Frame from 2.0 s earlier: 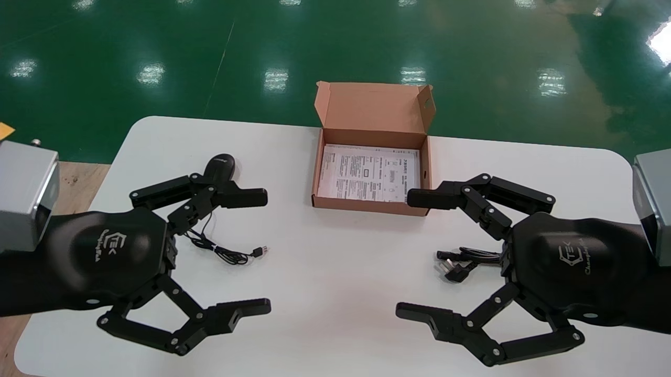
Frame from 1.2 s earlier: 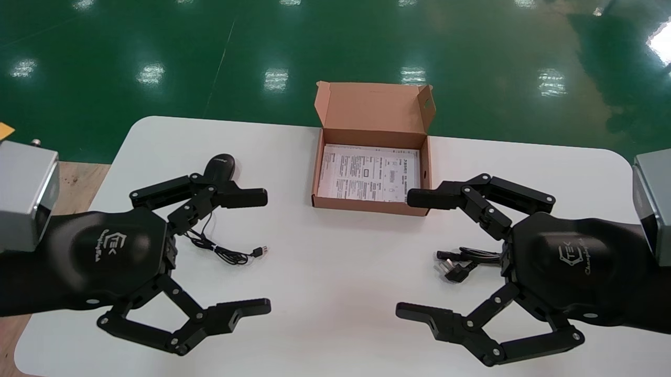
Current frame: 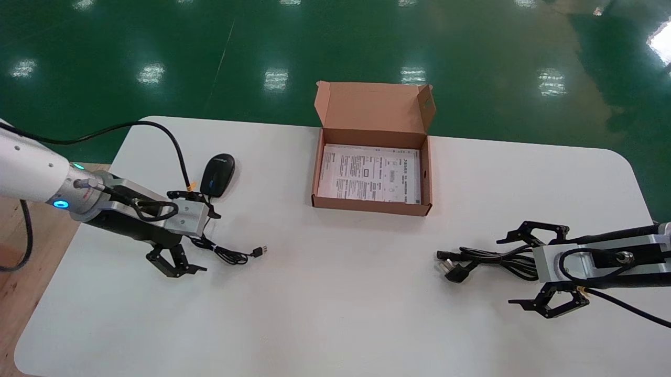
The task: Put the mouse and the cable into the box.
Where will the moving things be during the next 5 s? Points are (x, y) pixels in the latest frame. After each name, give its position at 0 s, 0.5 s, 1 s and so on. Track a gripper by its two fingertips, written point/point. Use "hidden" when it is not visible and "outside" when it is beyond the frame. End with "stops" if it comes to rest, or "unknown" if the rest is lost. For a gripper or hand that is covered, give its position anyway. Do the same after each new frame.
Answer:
black wired mouse: (218, 175) (218, 175) (218, 175) (218, 175) (218, 170) (217, 159) (222, 23) (266, 37) (245, 59) (256, 86) (297, 132)
black power cable: (492, 264) (492, 264) (492, 264) (491, 264) (493, 254) (500, 223) (403, 110) (381, 139) (371, 152) (368, 166) (373, 168)
robot's left gripper: (206, 267)/(220, 226) (208, 267)/(221, 228) (210, 266)/(221, 229) (214, 261)/(222, 237) (219, 252)/(221, 244) (217, 155)/(218, 151) outside outside outside (277, 10)/(278, 4) (350, 71)/(350, 66)
robot's right gripper: (515, 288)/(506, 242) (512, 288)/(506, 244) (511, 286)/(505, 246) (506, 279)/(502, 252) (503, 270)/(502, 260) (499, 197)/(499, 192) (419, 123)/(419, 119) (390, 140)/(390, 136) (377, 152)/(377, 148) (382, 149)/(381, 143) (472, 84)/(476, 63)

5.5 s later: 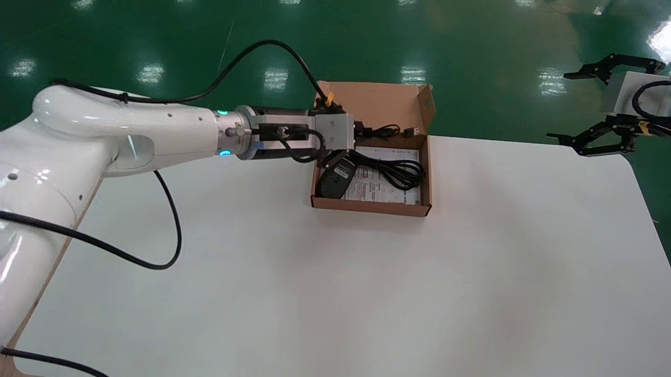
robot's left gripper: (361, 142)/(361, 138) (355, 164)/(355, 160) (355, 166)/(355, 157) (352, 174)/(354, 149) (355, 187)/(352, 147) (348, 195)/(336, 148) (324, 209)/(309, 155) (283, 258)/(274, 186) (254, 316)/(255, 224) (256, 310)/(256, 219) (258, 307)/(257, 218)
robot's right gripper: (560, 118)/(572, 77) (590, 140)/(604, 89) (593, 148)/(607, 96) (592, 146)/(606, 95) (564, 140)/(582, 89) (514, 142)/(536, 90) (468, 165)/(490, 111) (428, 228)/(443, 161) (412, 304)/(417, 214) (413, 295)/(419, 208) (414, 290)/(420, 205)

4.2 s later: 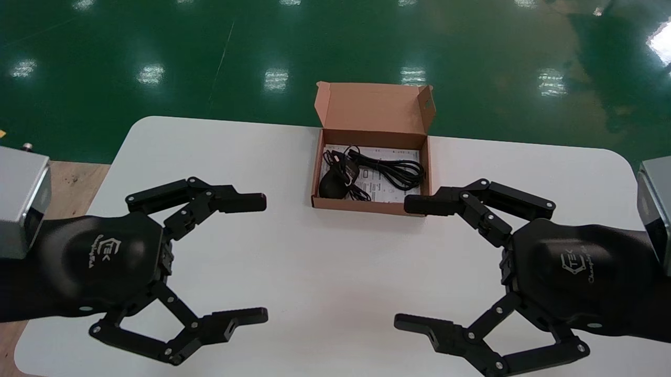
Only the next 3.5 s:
robot's right gripper: (412, 303)/(417, 213) (413, 293)/(420, 207) stops

